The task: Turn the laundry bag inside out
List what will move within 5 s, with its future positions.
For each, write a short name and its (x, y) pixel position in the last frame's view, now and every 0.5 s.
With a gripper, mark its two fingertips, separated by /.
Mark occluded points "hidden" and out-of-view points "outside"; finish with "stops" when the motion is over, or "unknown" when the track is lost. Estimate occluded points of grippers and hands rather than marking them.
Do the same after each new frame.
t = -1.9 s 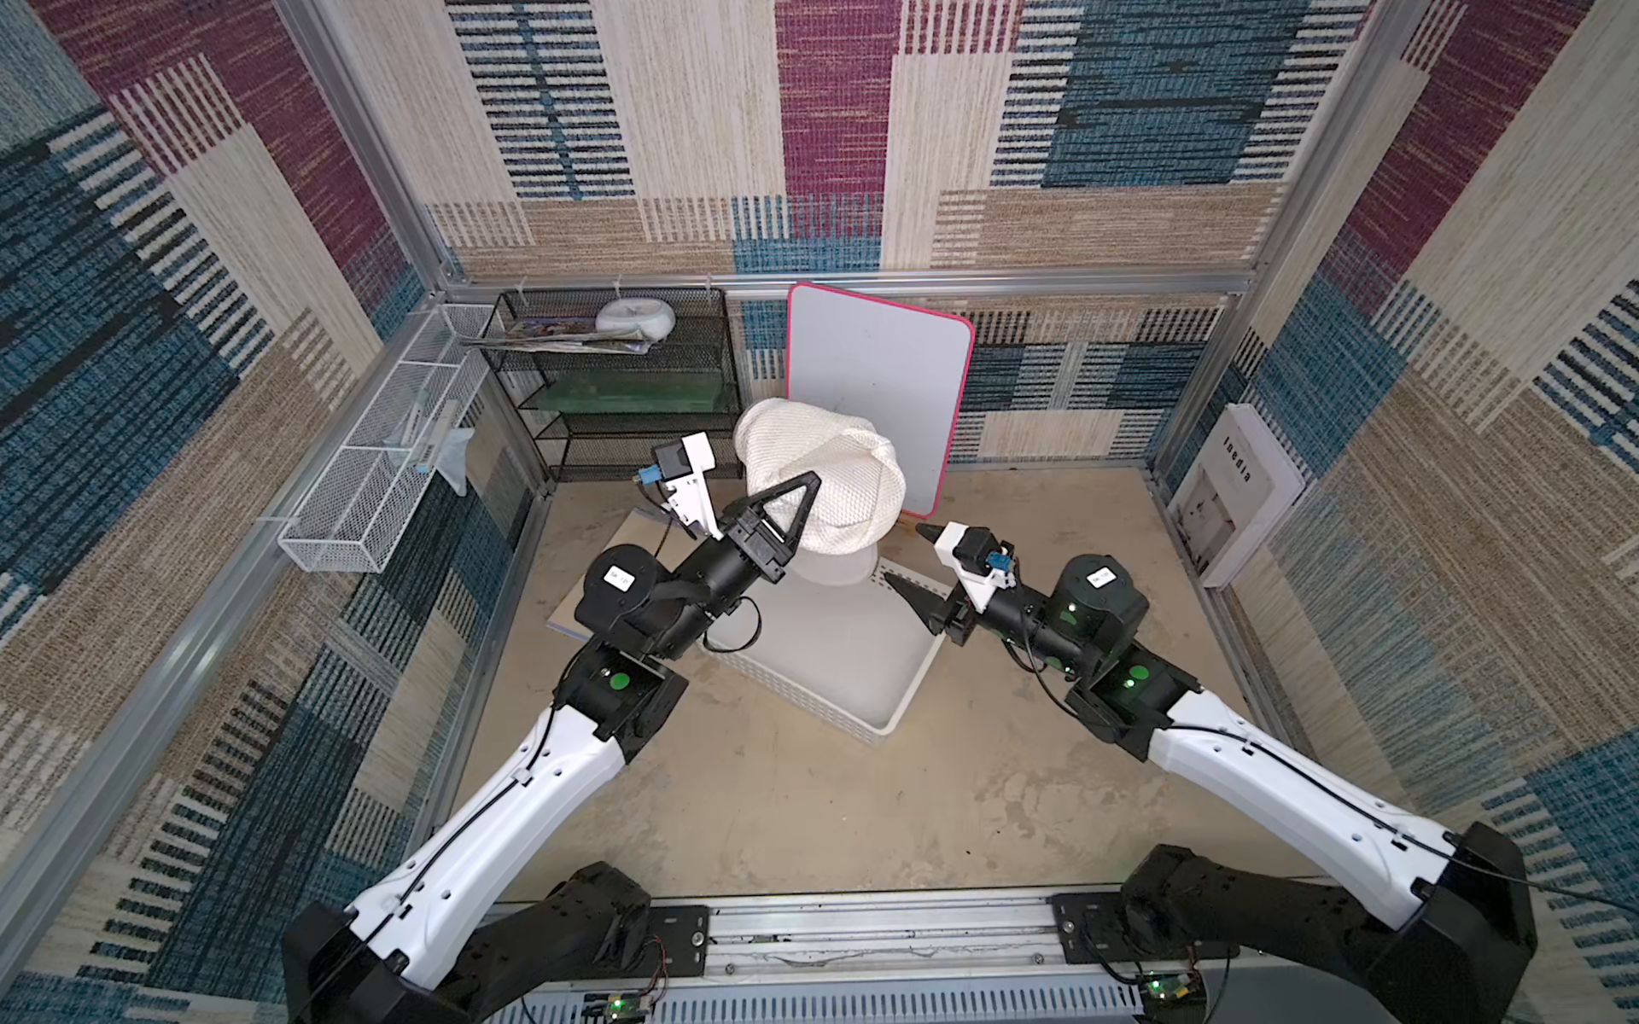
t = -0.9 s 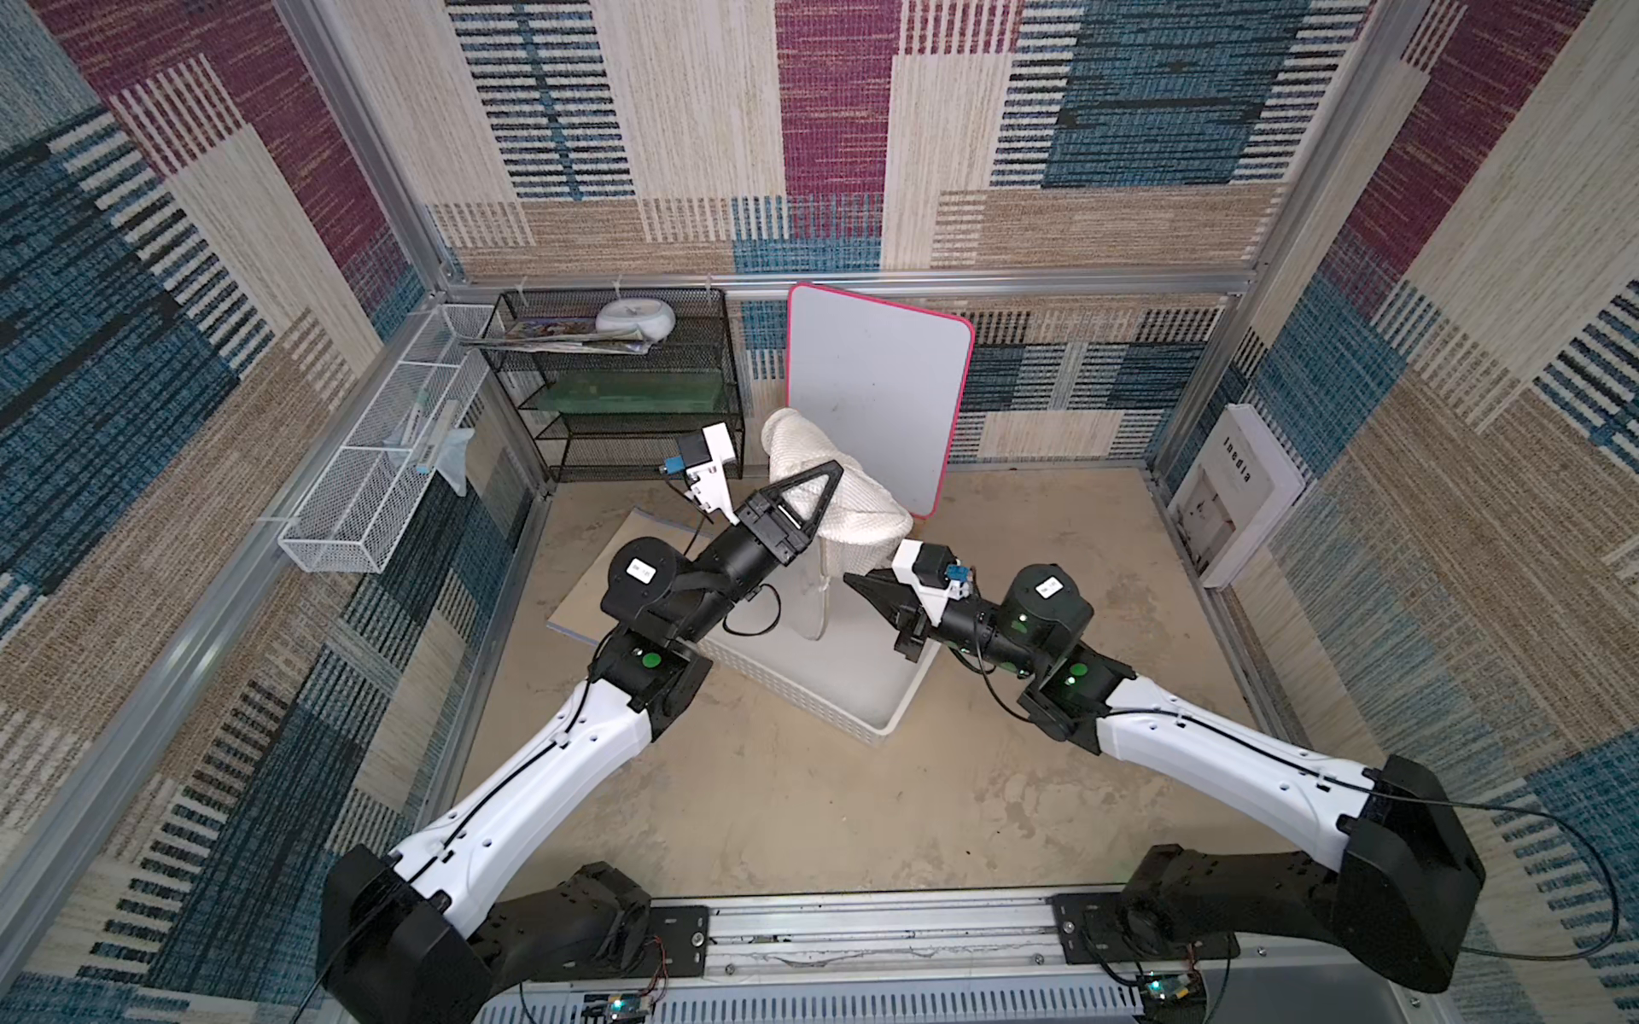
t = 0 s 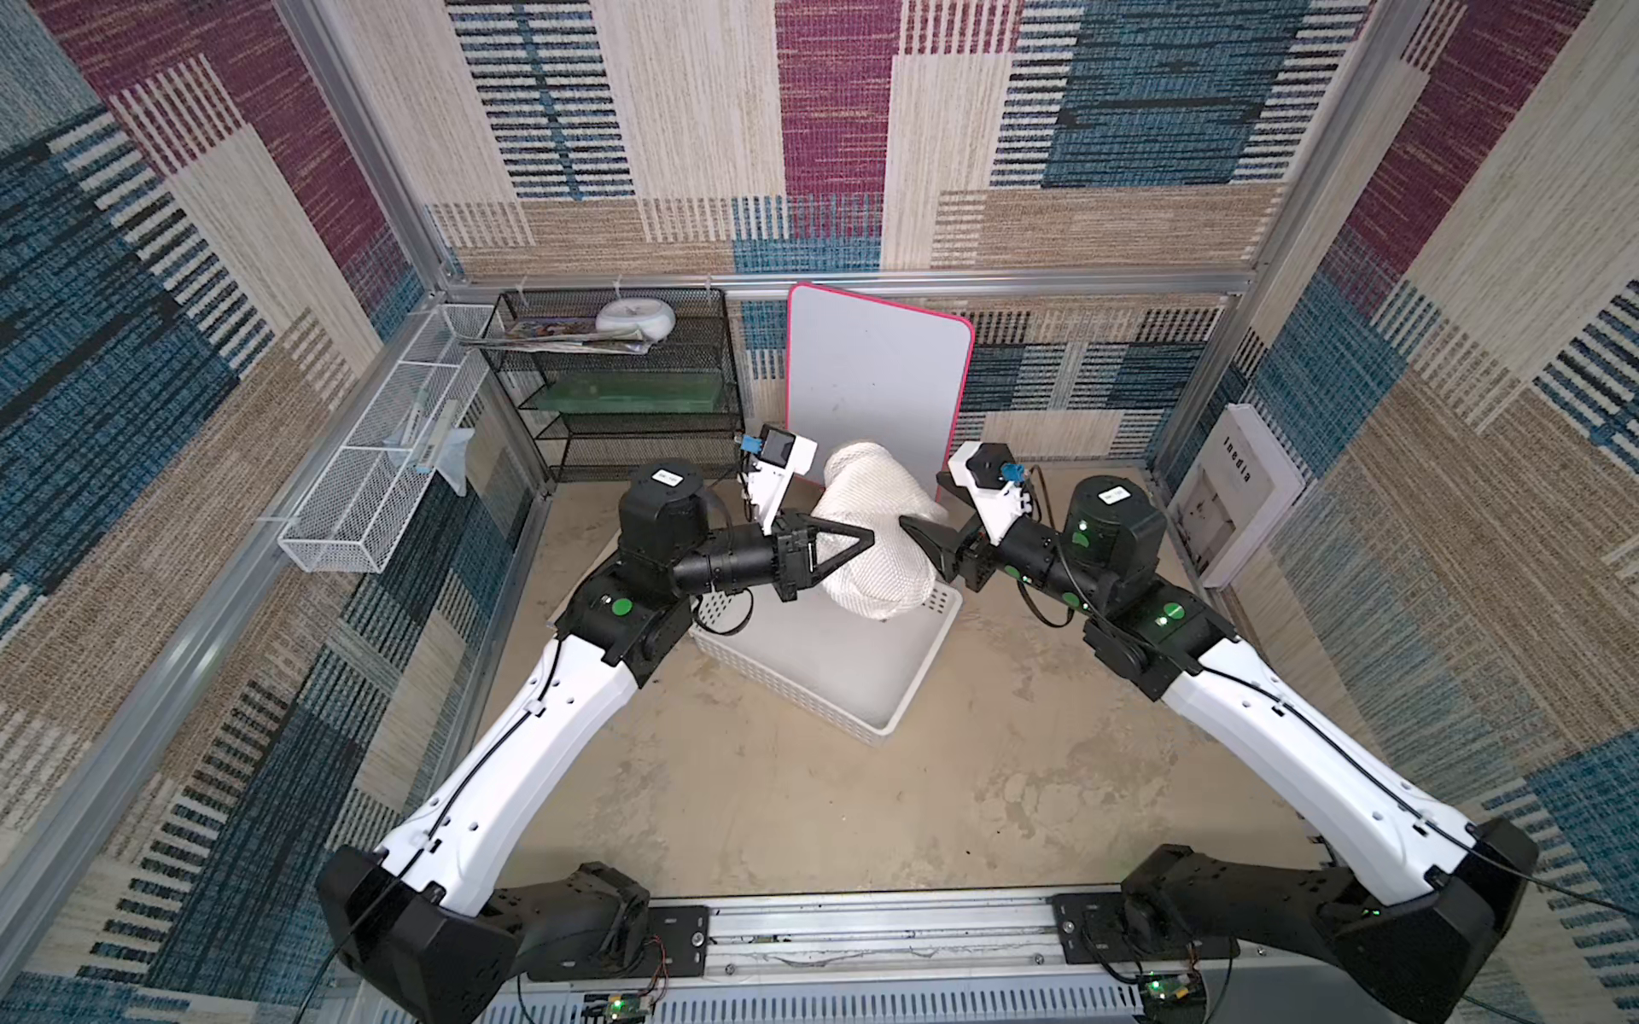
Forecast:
white mesh laundry bag: (873, 532) (887, 544) (895, 534) (889, 519) (859, 517) (861, 518) (901, 582) (895, 580) (888, 603) (897, 600) (863, 514)
robot's left gripper: (871, 537)/(872, 538) (881, 558)/(882, 559) (877, 567)/(887, 575) (850, 575)/(888, 572) (850, 544)/(861, 542) (849, 526)/(852, 526) (875, 584)/(876, 586) (873, 590)/(874, 592) (876, 609)/(877, 612) (893, 594)/(894, 597) (864, 519)/(866, 522)
robot's right gripper: (902, 518)/(938, 478) (910, 500)/(919, 489) (938, 498)/(940, 496) (917, 473)/(919, 473) (896, 470)/(899, 470) (930, 482)/(968, 462) (930, 492)/(944, 466) (931, 512)/(931, 512) (927, 502)/(927, 501) (860, 560)/(859, 560) (976, 498)/(1002, 486)

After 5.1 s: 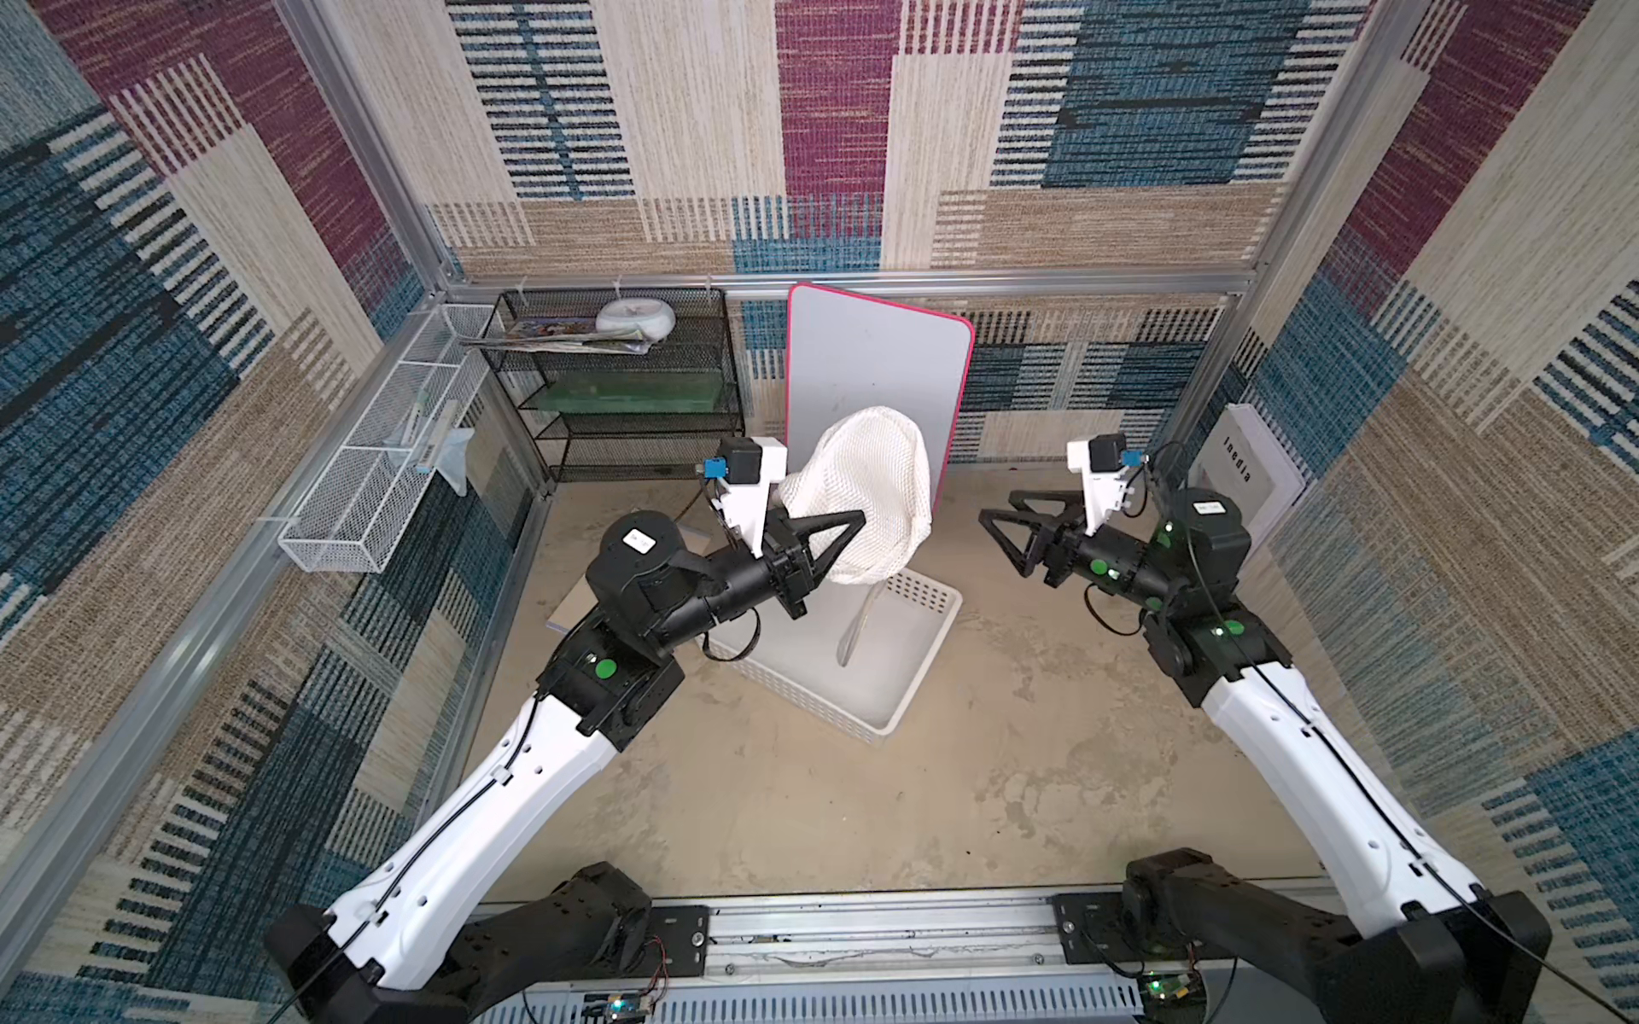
white mesh laundry bag: (858, 502) (864, 525) (853, 504) (855, 496) (876, 449) (898, 490) (920, 498) (941, 484) (955, 472) (894, 502) (923, 490)
robot's left gripper: (860, 515)/(863, 517) (858, 512)/(860, 512) (851, 500)/(852, 499) (868, 452)/(867, 451) (855, 448)/(855, 449) (892, 503)/(893, 504) (924, 515)/(925, 516) (858, 518)/(869, 523) (860, 513)/(873, 527) (882, 556)/(901, 601) (825, 538)/(855, 581)
robot's right gripper: (980, 514)/(1008, 497) (932, 557)/(948, 520) (921, 535)/(922, 533) (874, 556)/(875, 554) (935, 545)/(966, 507) (963, 478)/(995, 449) (972, 509)/(971, 498) (983, 492)/(983, 491) (986, 466)/(987, 466) (918, 485)/(918, 486) (948, 474)/(948, 475)

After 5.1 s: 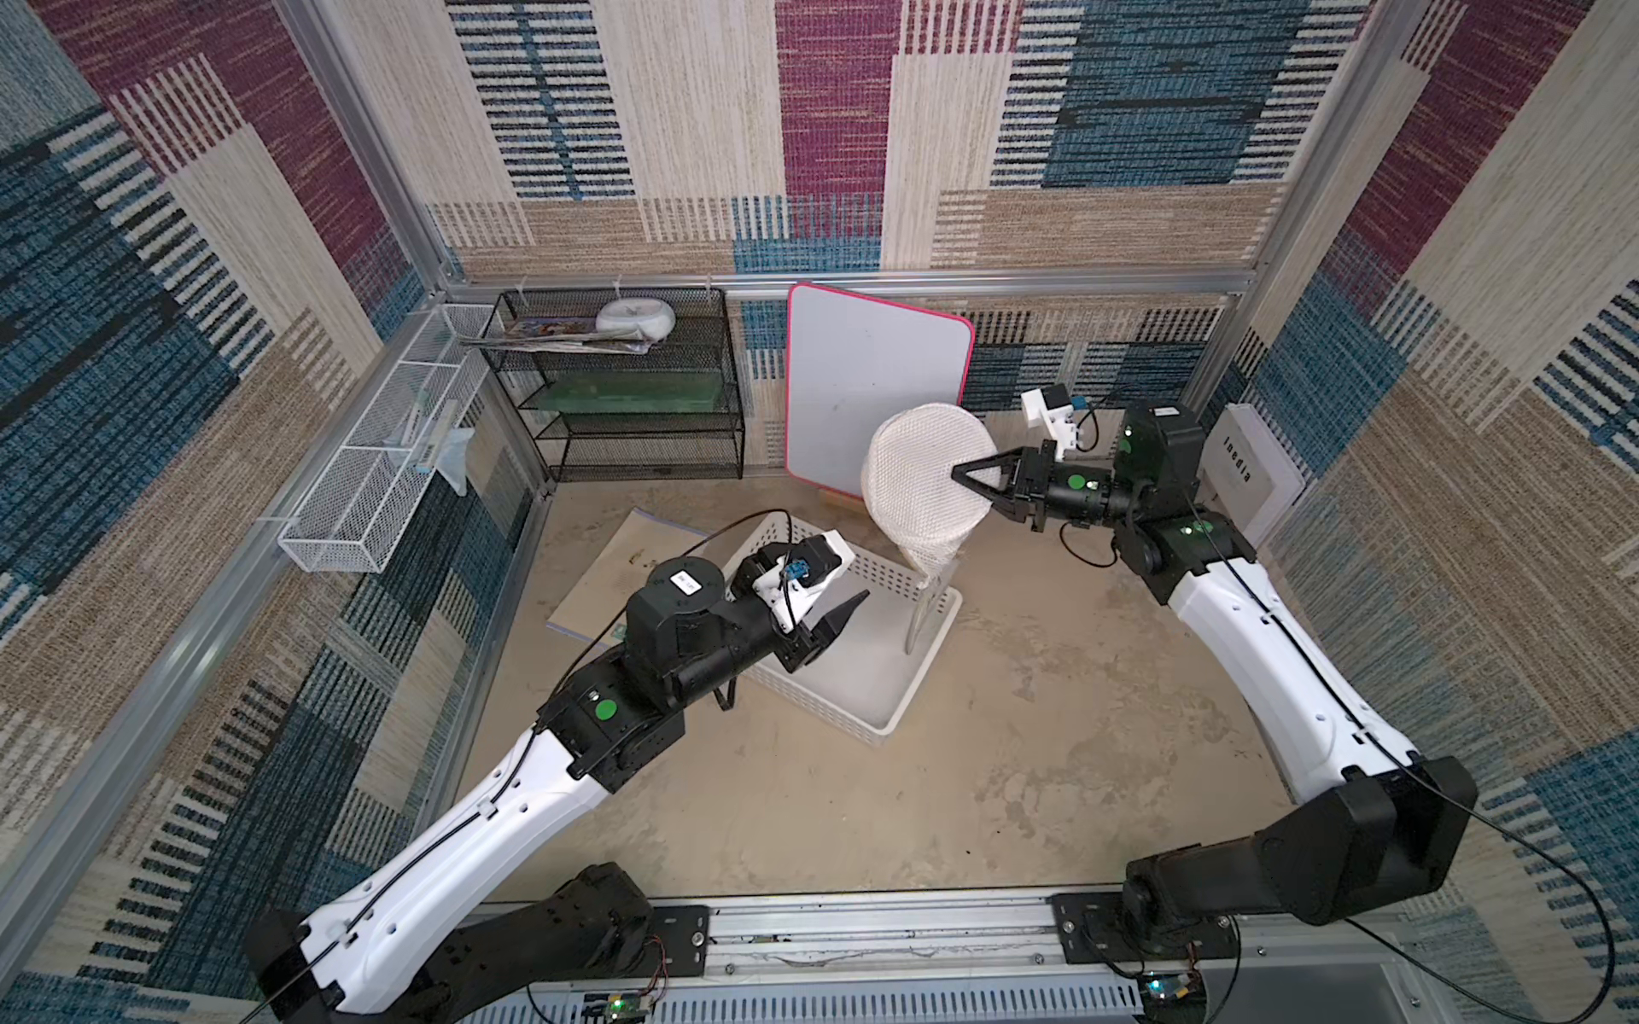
white mesh laundry bag: (927, 489) (930, 481) (930, 481) (948, 487) (956, 487) (943, 482) (945, 479) (940, 479) (952, 481) (977, 486) (996, 521)
robot's left gripper: (830, 548)/(865, 593) (878, 552)/(911, 580) (892, 521)/(912, 531) (866, 544)/(868, 543) (923, 551)/(925, 550) (939, 549)/(941, 548) (856, 546)/(883, 558) (893, 520)/(915, 539) (920, 543)/(923, 545) (963, 537)/(965, 538) (1037, 554)/(1038, 556)
robot's right gripper: (952, 473)/(952, 474) (961, 465)/(960, 467) (960, 466)/(960, 468) (995, 453)/(995, 454) (979, 457)/(979, 458) (968, 461)/(968, 461) (973, 458)/(973, 459) (972, 456)/(972, 457) (977, 455)/(976, 456) stops

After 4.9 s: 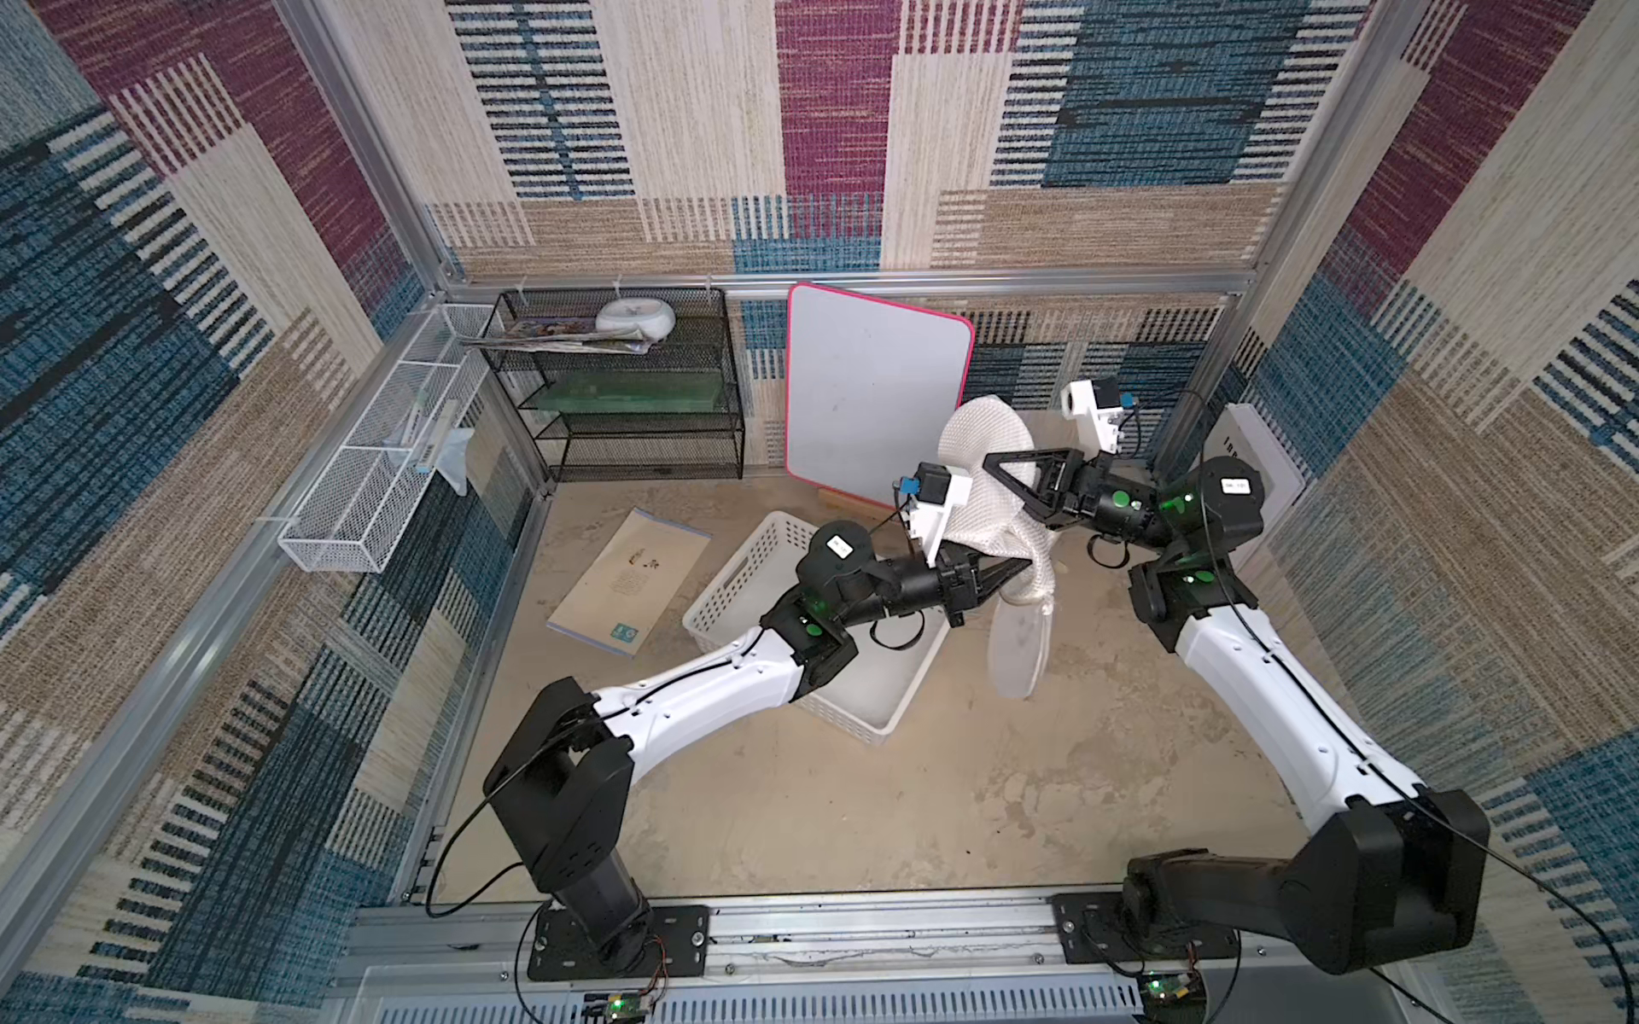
white mesh laundry bag: (999, 530) (978, 466) (944, 494) (914, 517) (900, 517) (888, 547) (886, 567) (917, 579) (969, 598) (1022, 617) (904, 574)
robot's left gripper: (1035, 554)/(1037, 556) (931, 533)/(959, 554) (866, 539)/(897, 569) (901, 538)/(921, 606) (891, 534)/(895, 559) (869, 518)/(871, 523) (836, 517)/(839, 521) (834, 518)/(837, 522) (834, 517)/(837, 521) (747, 484)/(814, 532) (816, 548)/(875, 597)
robot's right gripper: (985, 459)/(984, 460) (1006, 451)/(1006, 451) (992, 460)/(992, 461) (929, 493)/(929, 495) (914, 491)/(914, 493) (969, 442)/(974, 456) (973, 557)/(998, 524) (958, 598)/(986, 553) (960, 563)/(962, 561) (971, 508)/(973, 506) (915, 493)/(917, 492)

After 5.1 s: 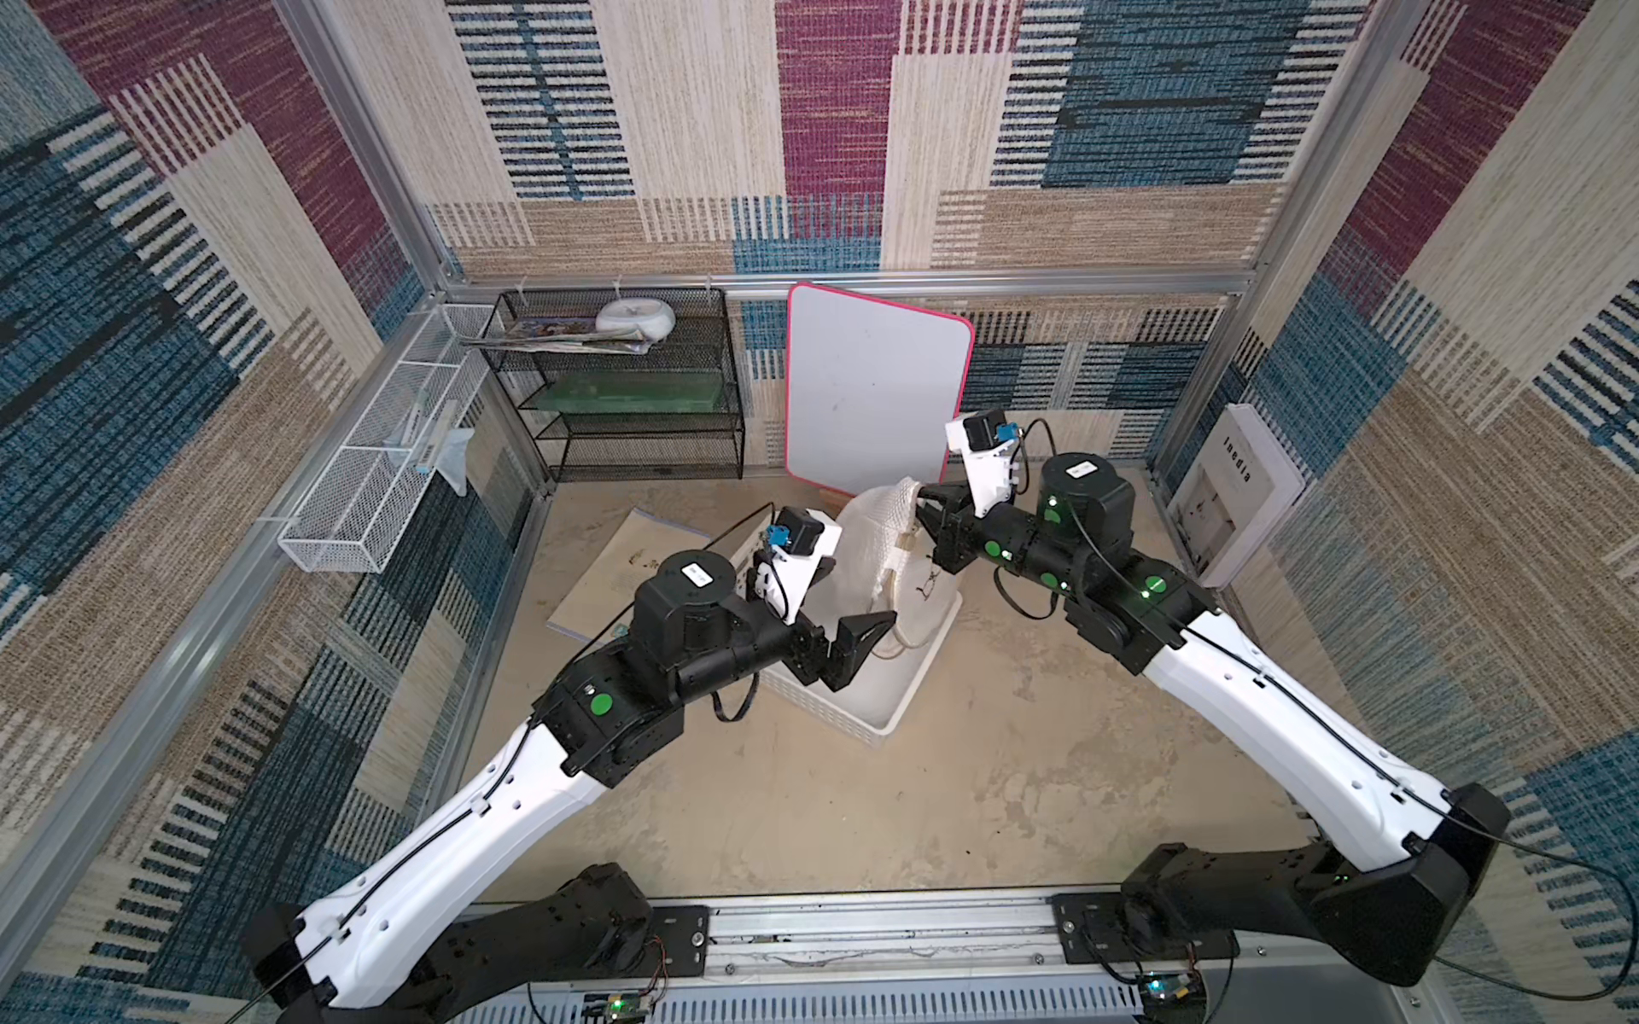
white mesh laundry bag: (886, 568) (835, 543) (841, 543) (846, 543) (840, 550) (854, 596) stops
robot's left gripper: (832, 563)/(890, 614) (842, 558)/(888, 590) (845, 550)/(880, 577) (859, 556)/(864, 560) (834, 549)/(838, 553) (853, 575)/(857, 578) (866, 590)/(870, 593) stops
robot's right gripper: (902, 493)/(904, 492) (865, 496)/(867, 495) (863, 496)/(864, 495) (870, 499)/(871, 498) (950, 496)/(985, 486) (908, 593)/(930, 548) (870, 587)/(883, 548) (863, 584)/(870, 557) (862, 580)/(864, 567) stops

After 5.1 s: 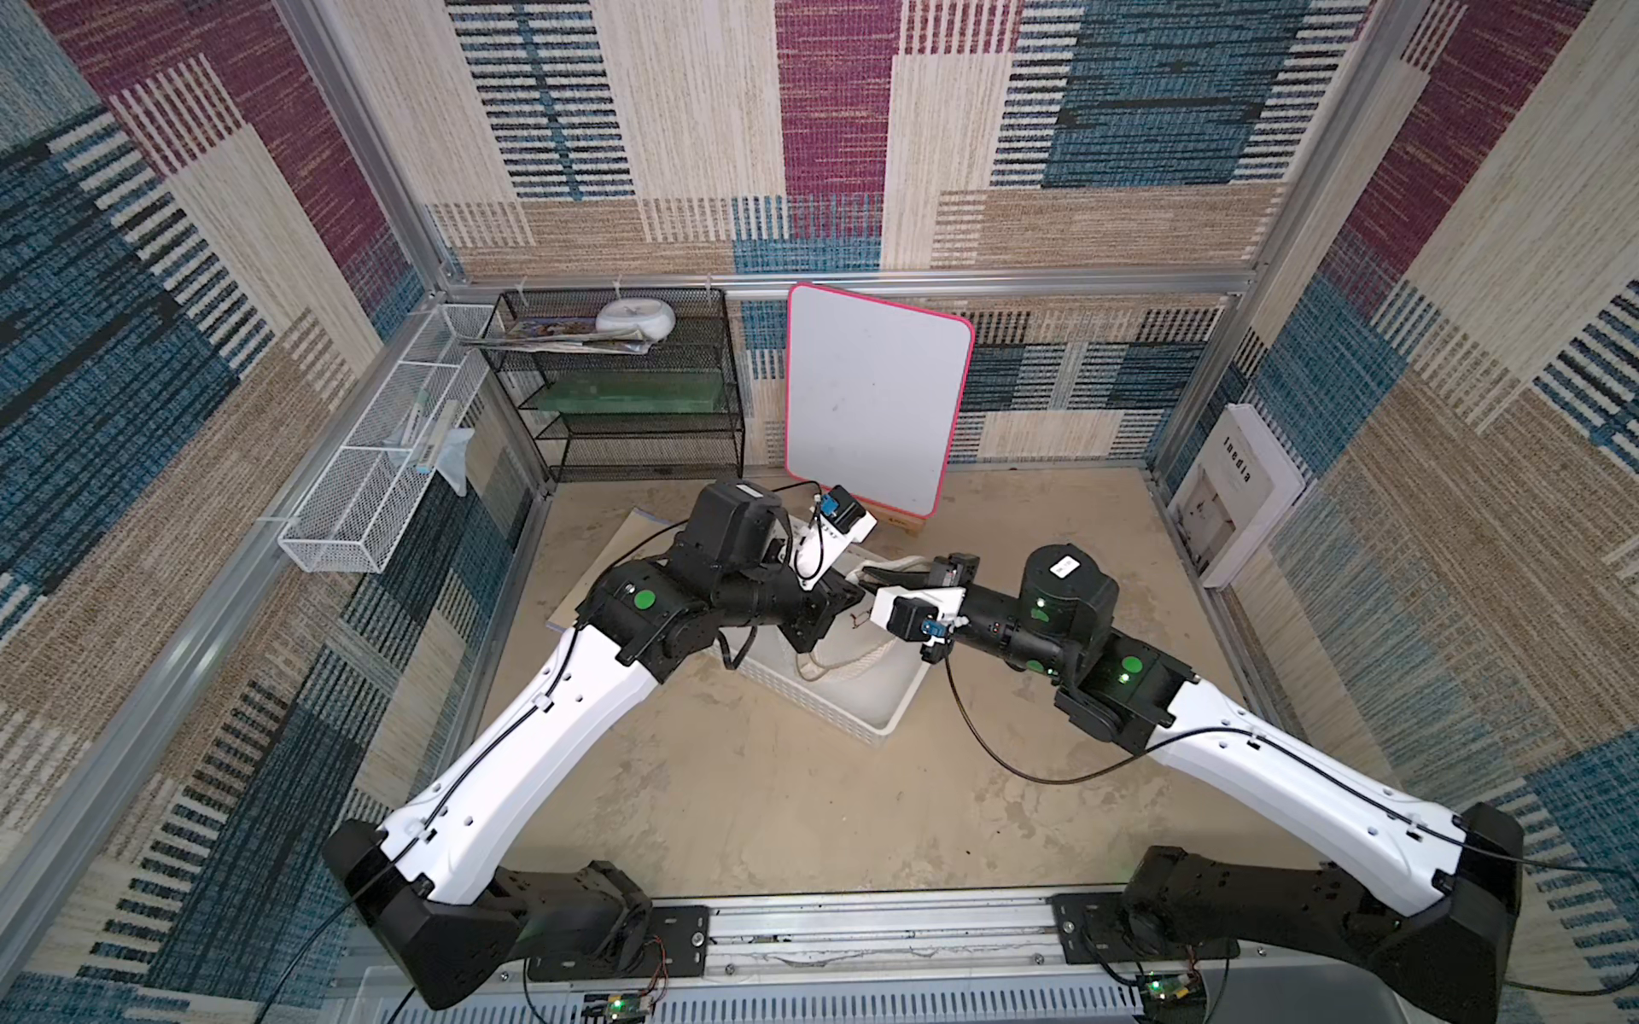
white mesh laundry bag: (850, 604) (860, 602) (866, 599) (912, 612) (912, 628) (900, 657) (891, 642) (881, 613) (889, 619) (874, 627) (878, 643)
robot's left gripper: (856, 592)/(859, 596) (857, 586)/(861, 590) (853, 581)/(856, 585) (834, 571)/(862, 602) (858, 579)/(889, 628) (872, 594)/(889, 633) (880, 614)/(882, 619) (854, 592)/(856, 597) (839, 564)/(864, 605) (857, 569)/(878, 614) (869, 597)/(878, 628)
robot's right gripper: (864, 576)/(866, 572) (897, 556)/(901, 549) (941, 543)/(946, 538) (944, 526)/(949, 520) (896, 558)/(898, 551) (885, 594)/(886, 586) (900, 576)/(902, 569) (949, 561)/(953, 556) (942, 538)/(946, 532) (892, 572)/(894, 564) (873, 591)/(873, 583)

